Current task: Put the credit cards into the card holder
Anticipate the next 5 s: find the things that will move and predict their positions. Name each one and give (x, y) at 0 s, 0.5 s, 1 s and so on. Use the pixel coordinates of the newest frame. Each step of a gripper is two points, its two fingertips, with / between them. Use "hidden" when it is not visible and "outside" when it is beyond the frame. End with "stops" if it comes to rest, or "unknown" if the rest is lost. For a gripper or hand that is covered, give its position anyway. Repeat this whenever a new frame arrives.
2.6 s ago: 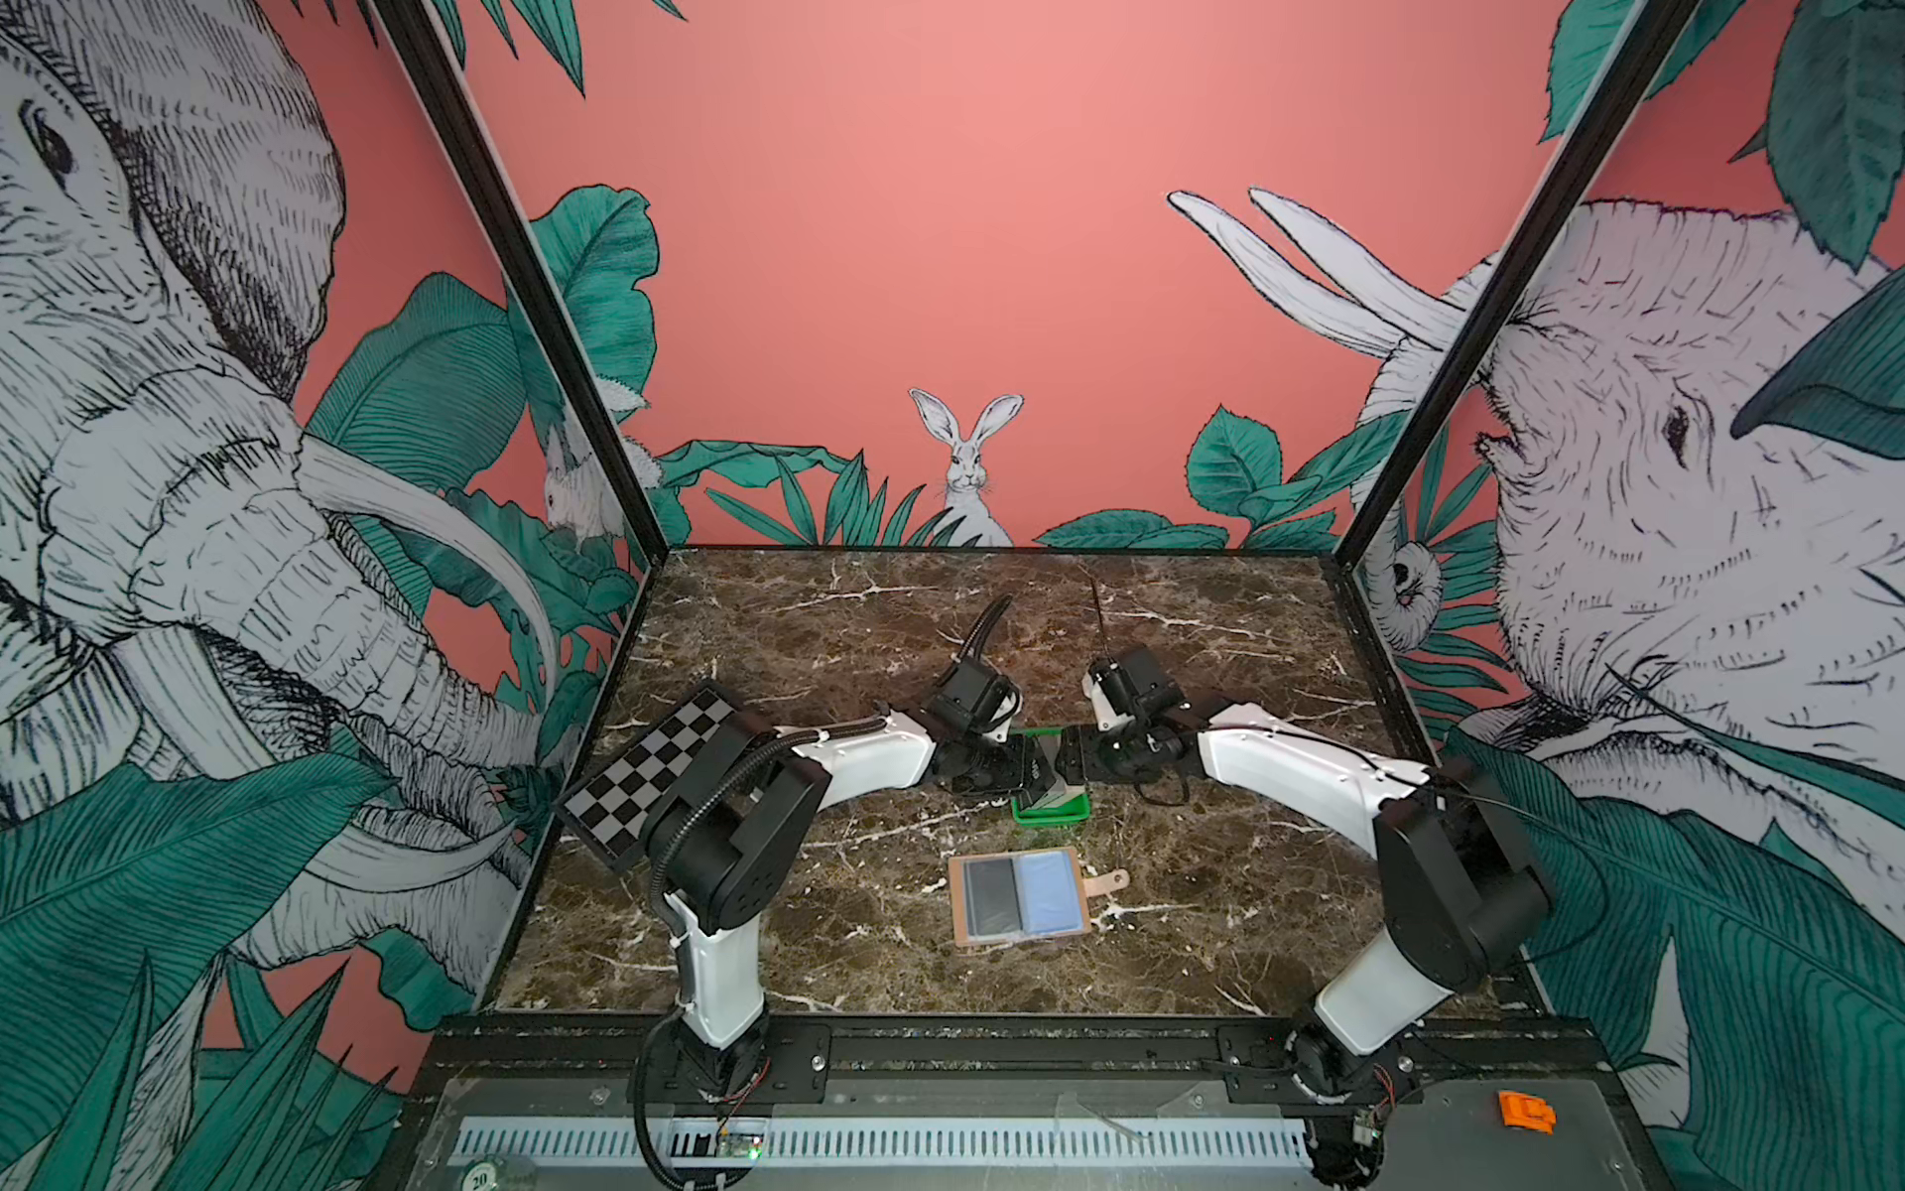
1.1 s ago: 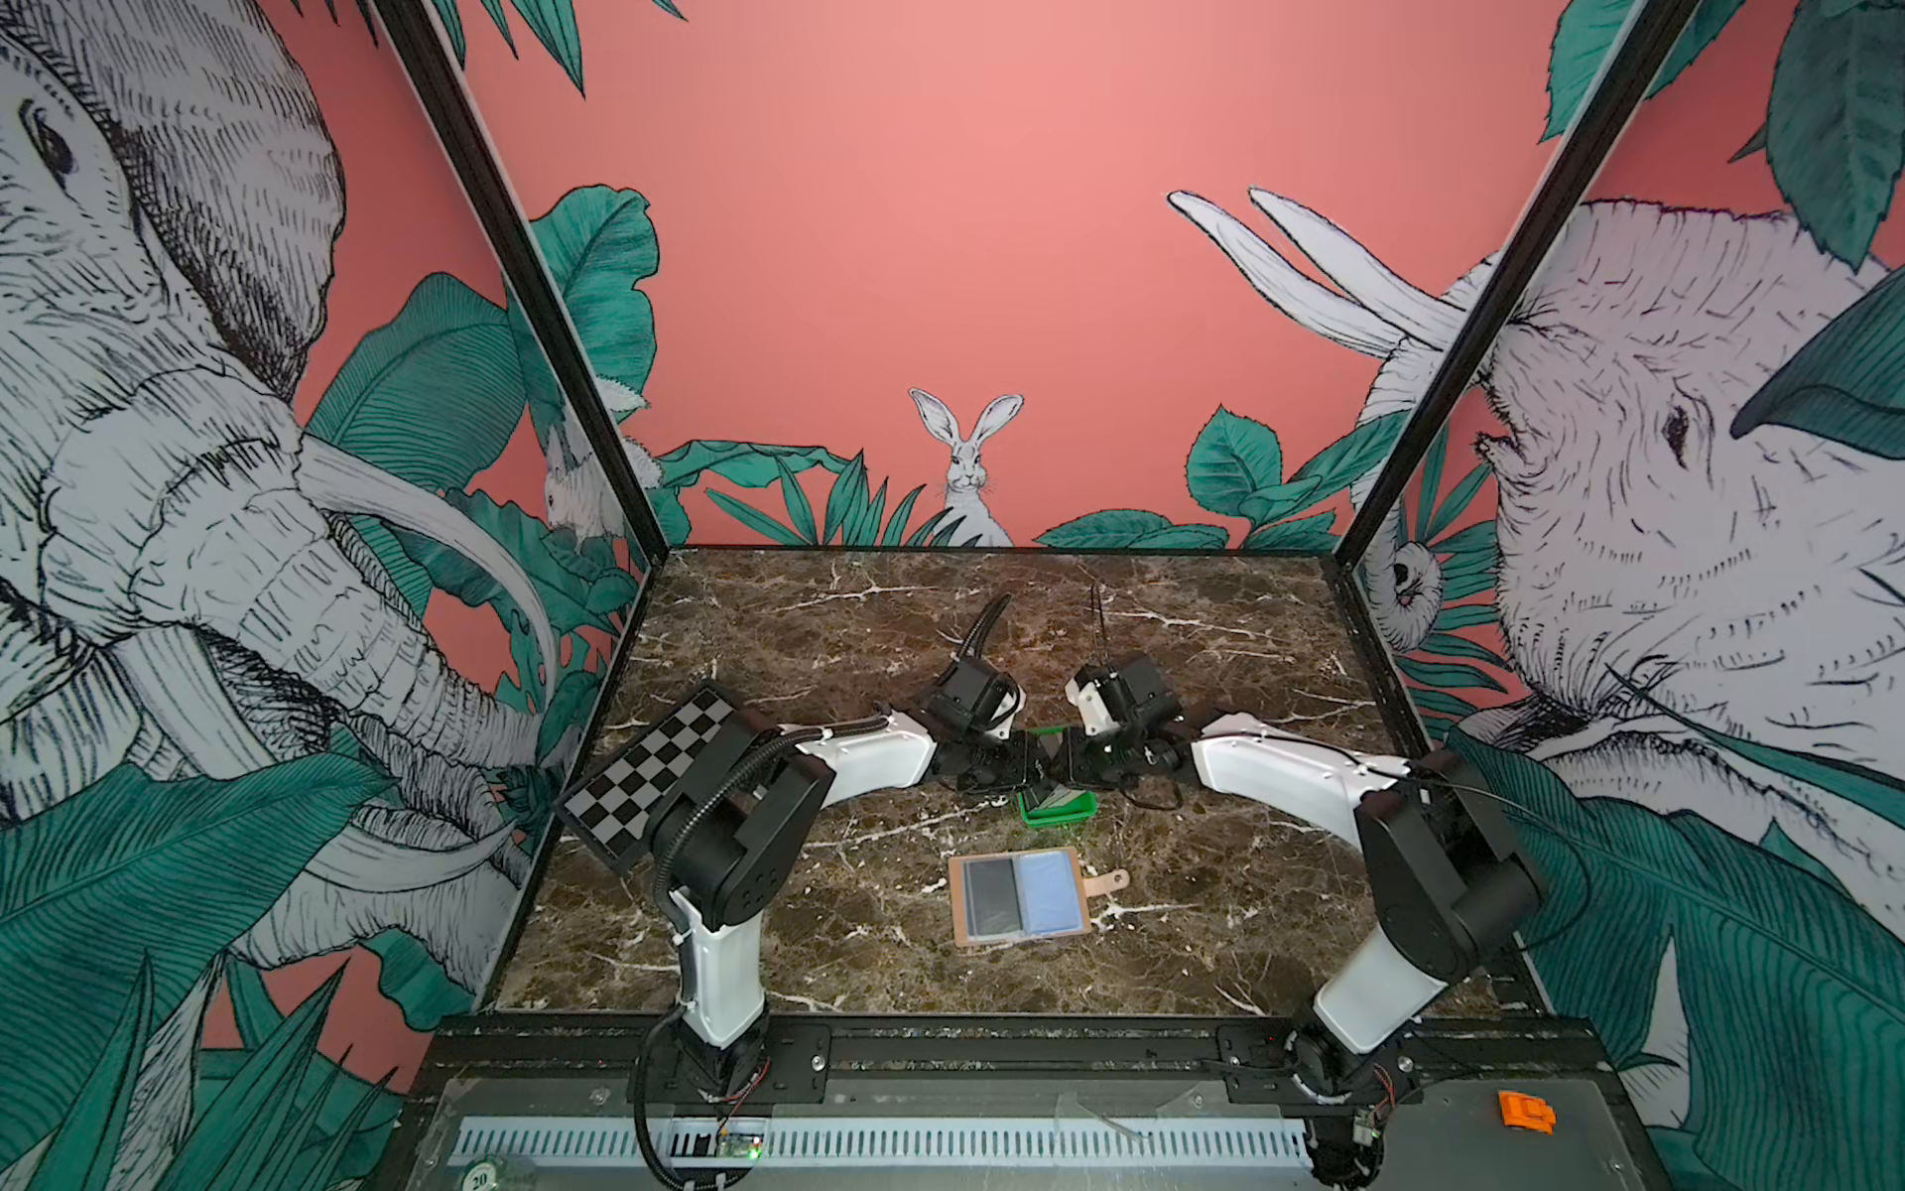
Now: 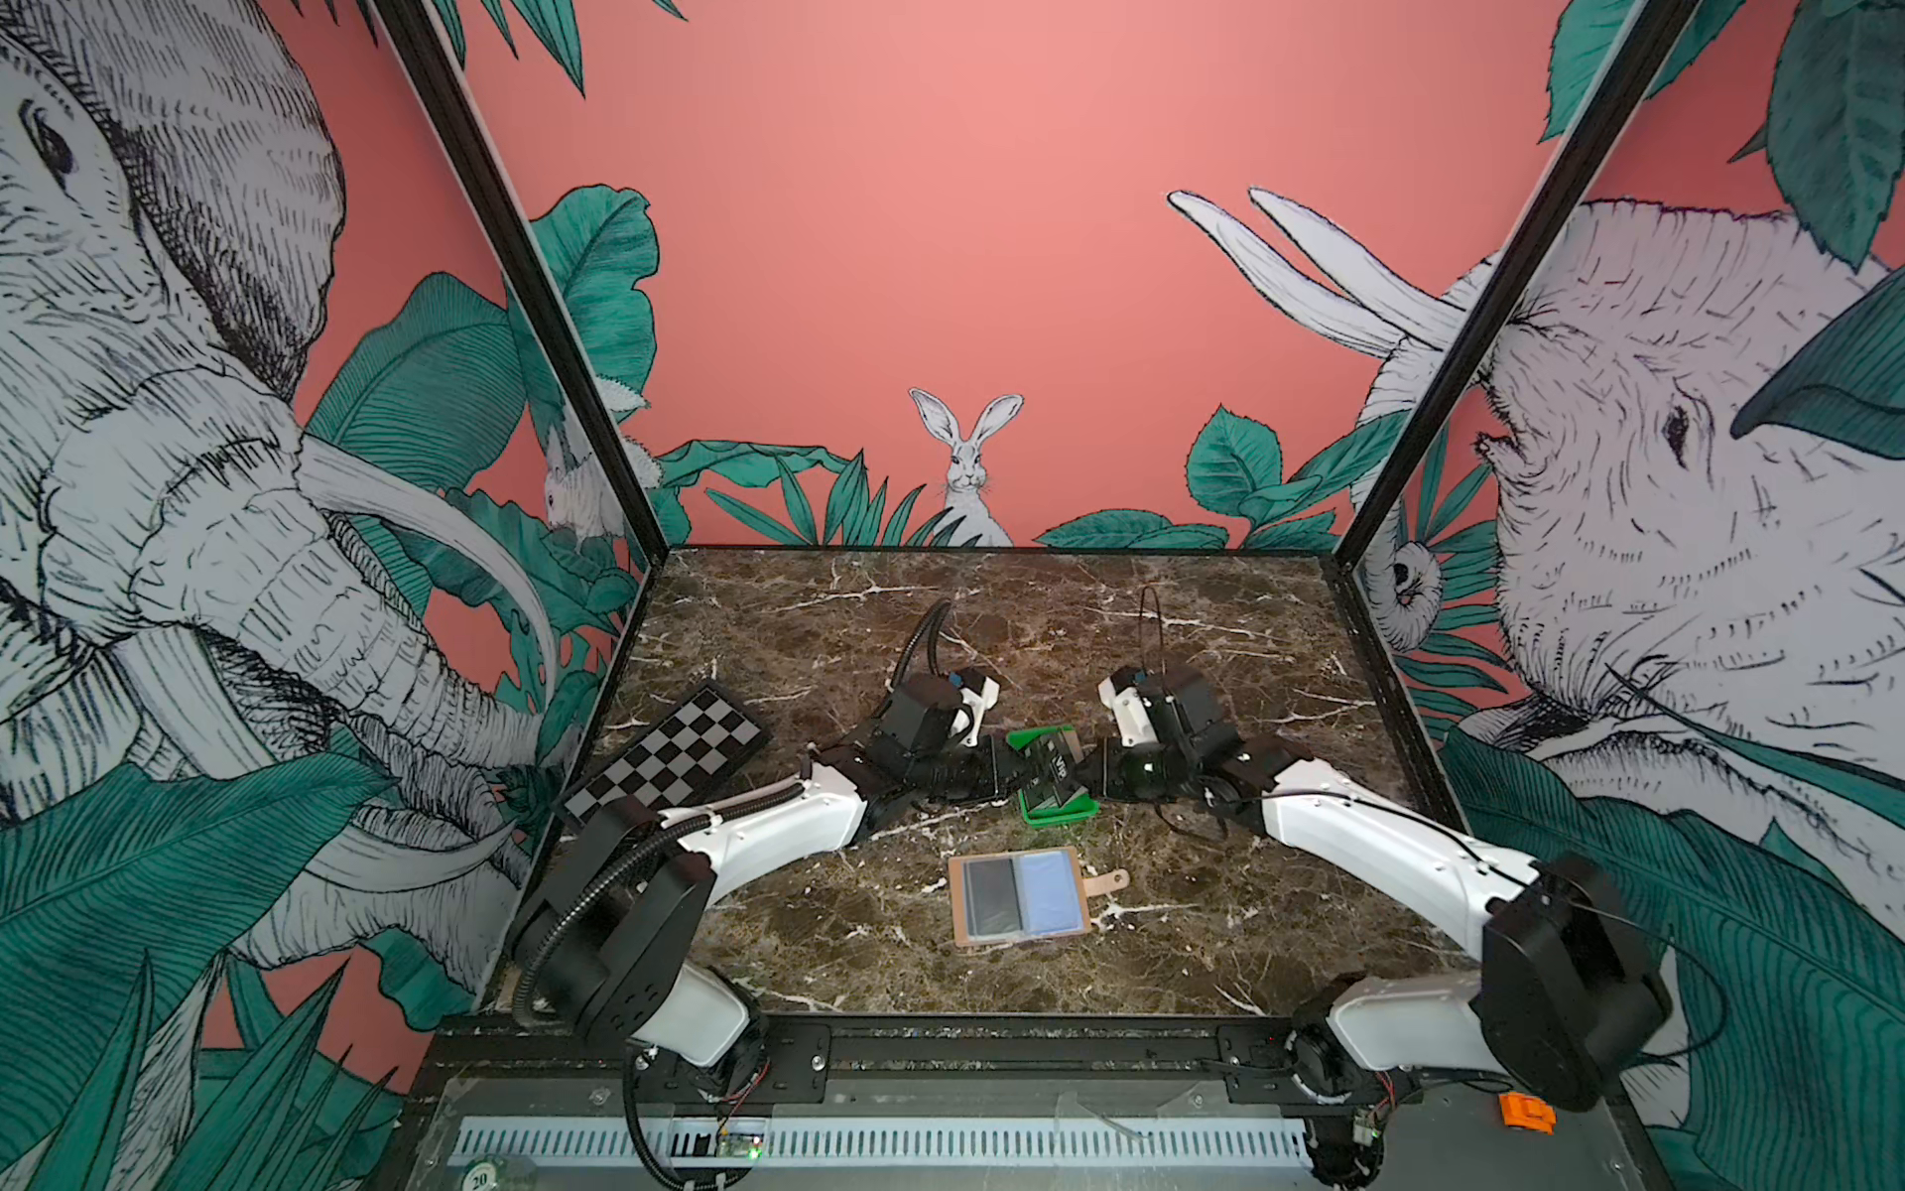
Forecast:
black credit card: (1048, 762) (1066, 742) (1073, 726) (1071, 723) (1067, 724) (1058, 740) (1049, 756) (1018, 810) (1000, 872) (997, 881) (1003, 890)
robot's left gripper: (1030, 773)/(1037, 772) (1047, 769)/(1059, 764) (1057, 760)/(1066, 754) (1063, 744)/(1067, 740) (1055, 732)/(1057, 729) (1058, 729)/(1058, 729) (1046, 756)/(1046, 756) (1004, 819)/(1004, 819) (992, 875)/(992, 875) (991, 882)/(991, 882) (998, 892)/(998, 892)
robot's right gripper: (1068, 774)/(1068, 774) (1102, 757)/(1102, 757) (1099, 751)/(1099, 751) (1097, 755)/(1097, 755) (1094, 750)/(1094, 750) (1091, 753)/(1091, 753) (1098, 778)/(1103, 784) (1090, 835)/(1098, 838) (1077, 891)/(1086, 892) stops

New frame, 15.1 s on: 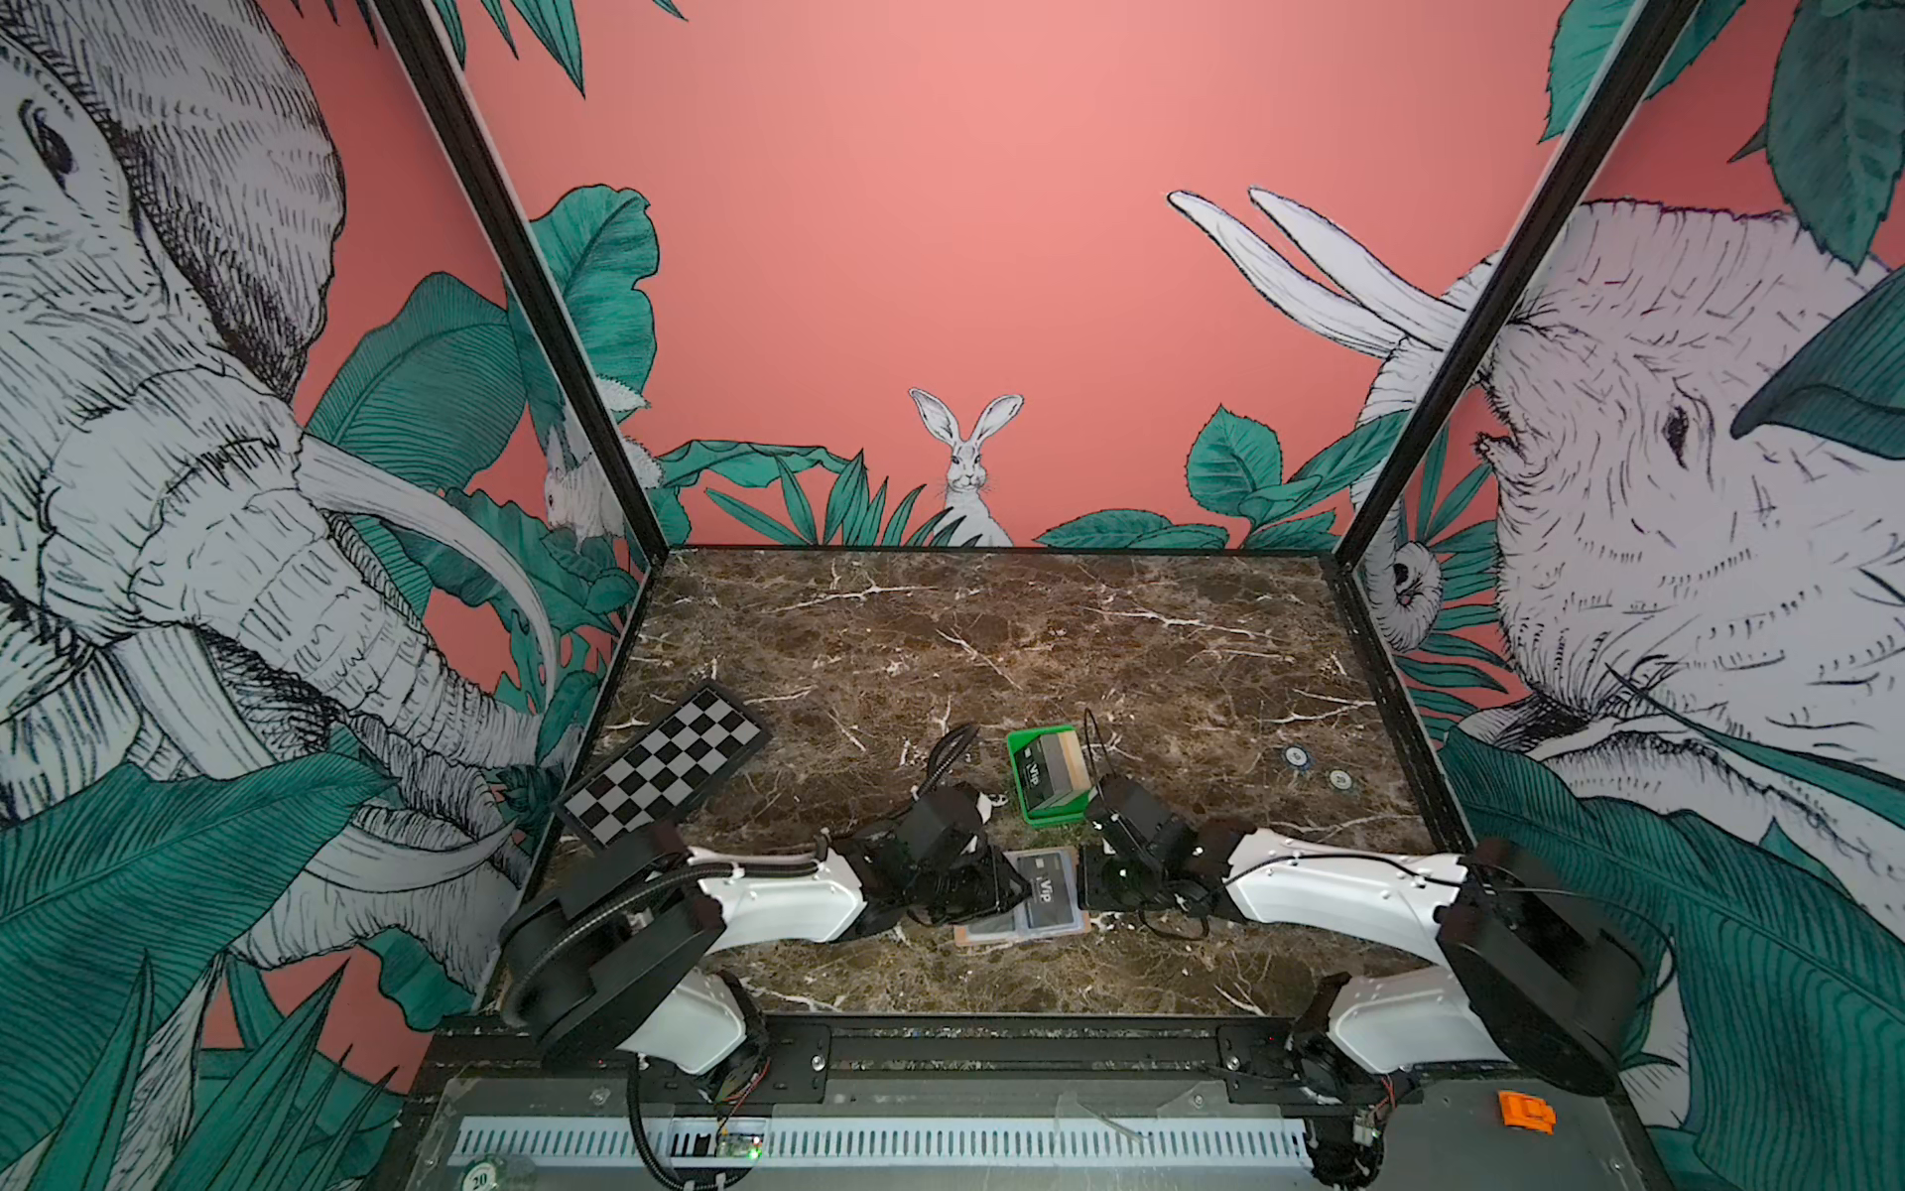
robot's left gripper: (1016, 897)/(1030, 893) (946, 892)/(963, 886) (939, 911)/(959, 906) (940, 907)/(967, 904) (935, 919)/(961, 913) (952, 914)/(977, 908) (957, 914)/(982, 908) (959, 911)/(984, 904) (993, 899)/(1018, 893) (1011, 898)/(1038, 893) (1014, 890)/(1044, 885)

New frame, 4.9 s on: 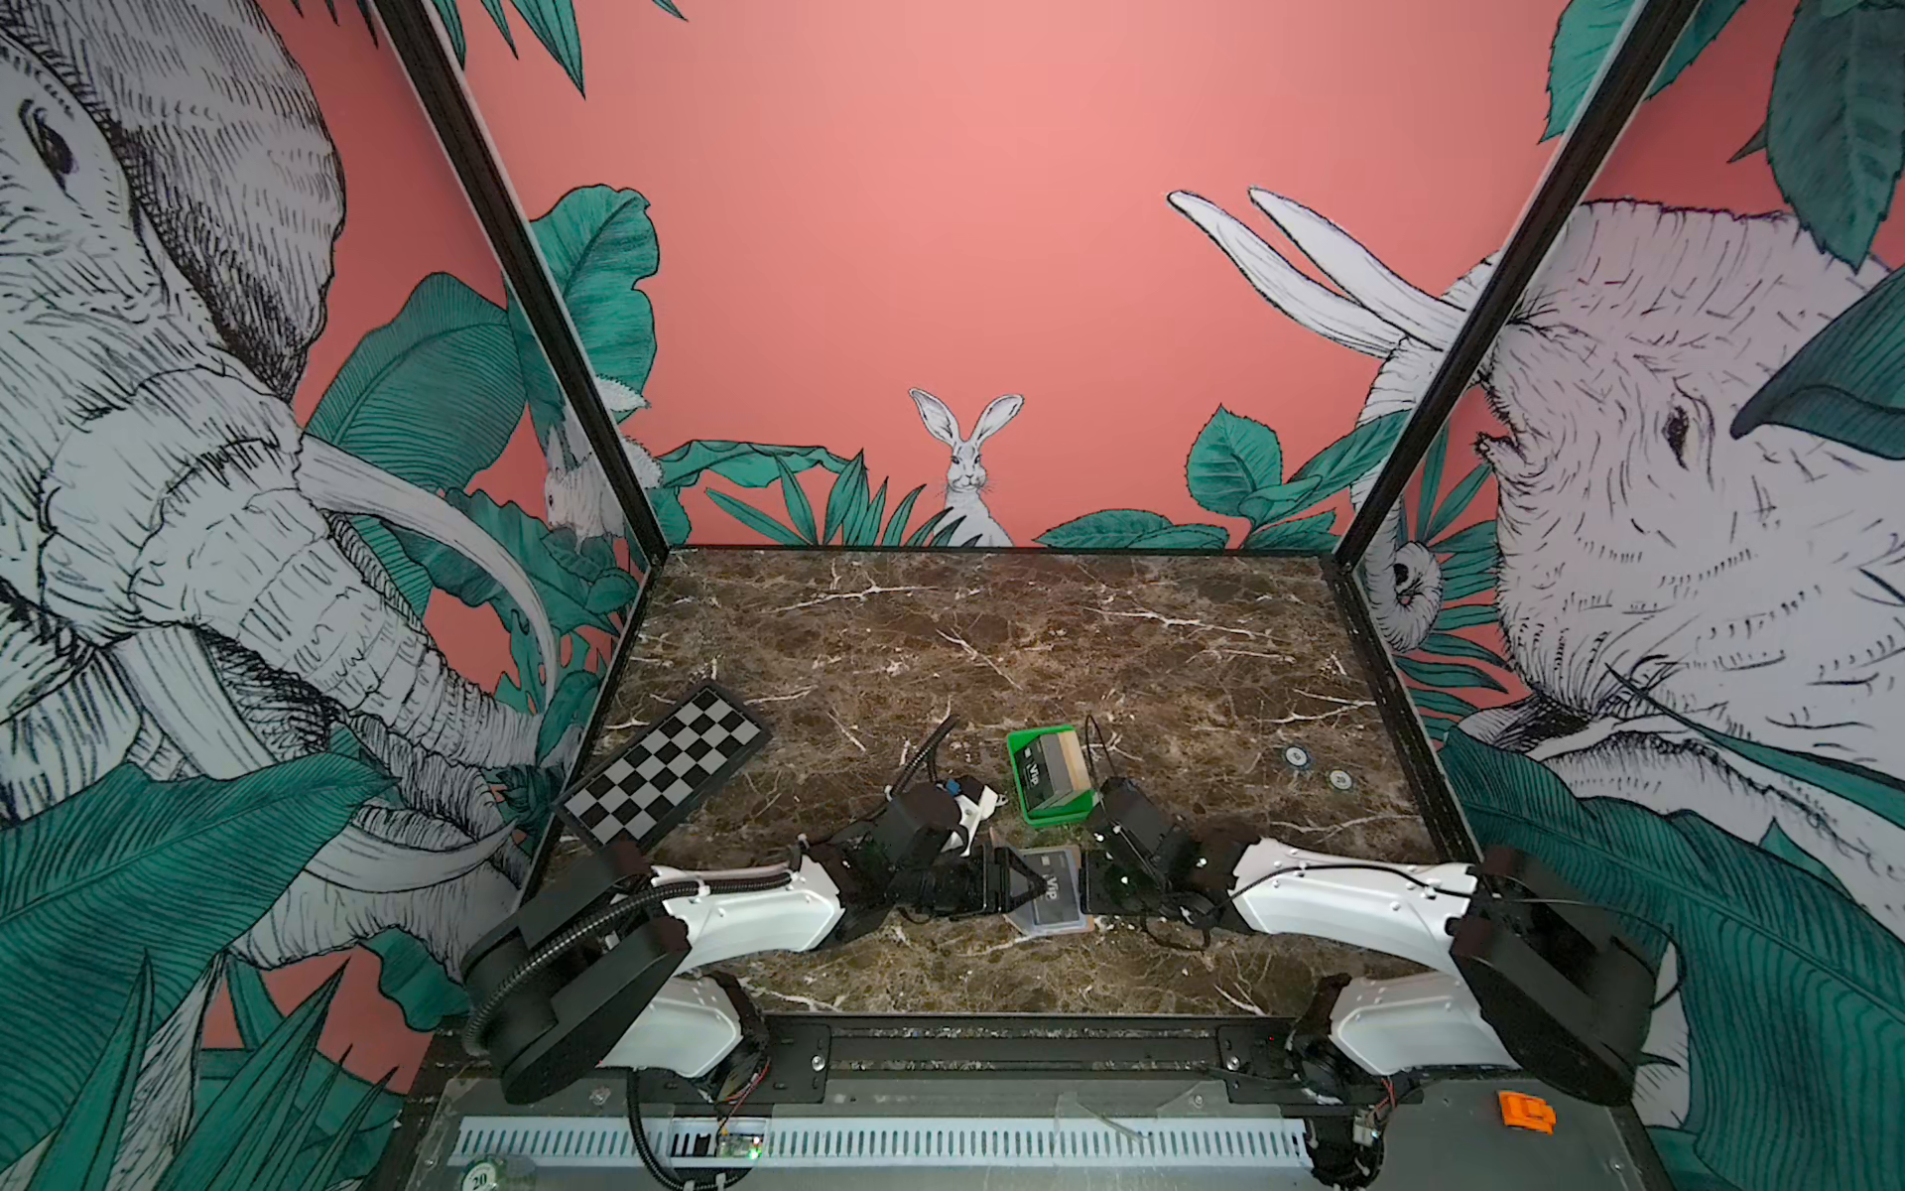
robot's left gripper: (1013, 894)/(1044, 888) (1008, 890)/(1037, 887) (1018, 879)/(1046, 878) (1038, 877)/(1071, 878) (1050, 888)/(1085, 891) (1060, 890)/(1085, 890) (1057, 893)/(1071, 892) (1057, 892)/(1070, 891) (1040, 886)/(1047, 887) (1023, 892)/(1038, 894) (1025, 892)/(1039, 894)

